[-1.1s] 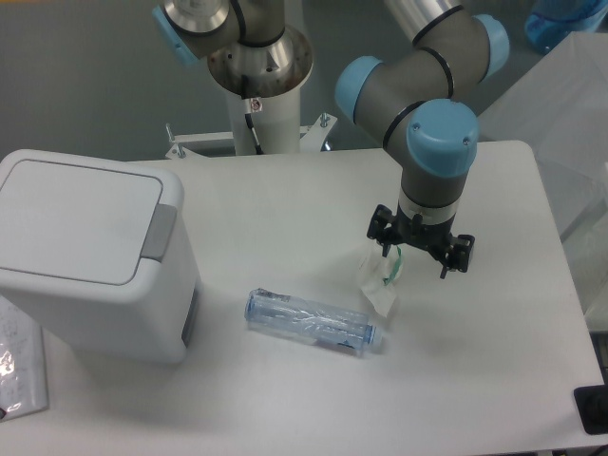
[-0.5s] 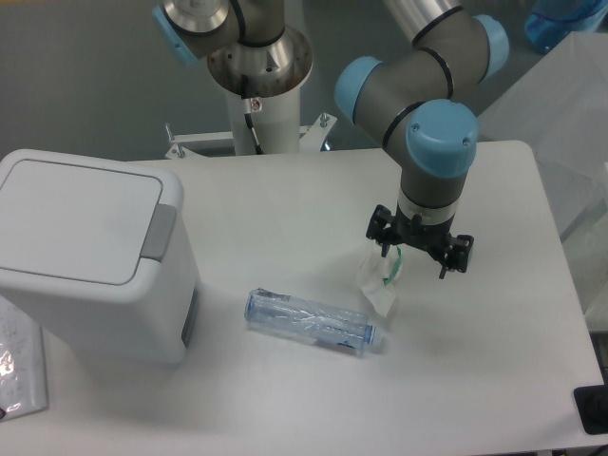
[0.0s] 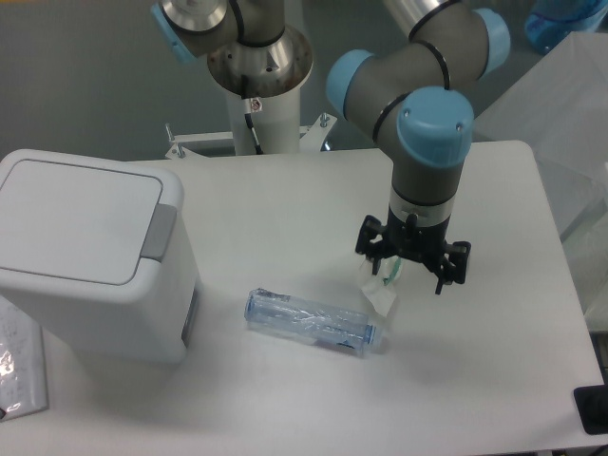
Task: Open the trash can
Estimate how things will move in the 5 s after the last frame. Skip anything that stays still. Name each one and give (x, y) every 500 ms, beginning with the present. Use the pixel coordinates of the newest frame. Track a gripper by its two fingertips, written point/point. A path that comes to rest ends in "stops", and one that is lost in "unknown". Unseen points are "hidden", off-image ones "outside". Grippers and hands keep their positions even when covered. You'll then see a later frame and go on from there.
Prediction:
gripper: (436, 288)/(378, 271) (400, 307)/(331, 298) (318, 318)/(238, 301) (251, 291)/(170, 271) (212, 240)/(135, 217) (213, 238)/(141, 215) (219, 247)/(149, 225) (245, 256)/(175, 239) (245, 261)/(177, 244) stops

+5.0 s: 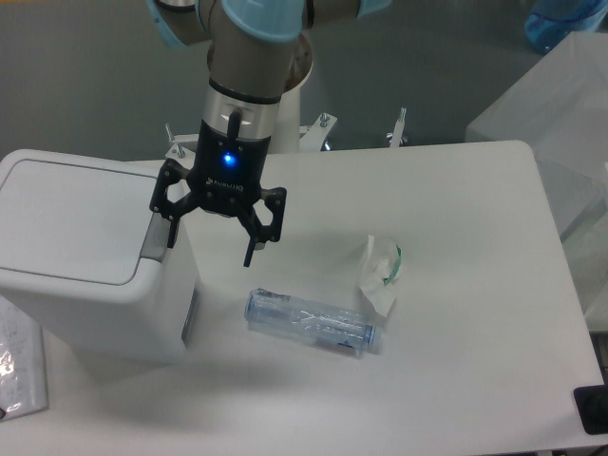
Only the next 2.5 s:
white trash can lid: (76, 221) (76, 221) (76, 221) (64, 215) (42, 203) (19, 191)
gripper: (246, 261)/(177, 245) (234, 258)/(165, 241) (234, 260)/(165, 243) (232, 262)/(164, 245) (234, 262)/(163, 244) (372, 269)/(304, 265)

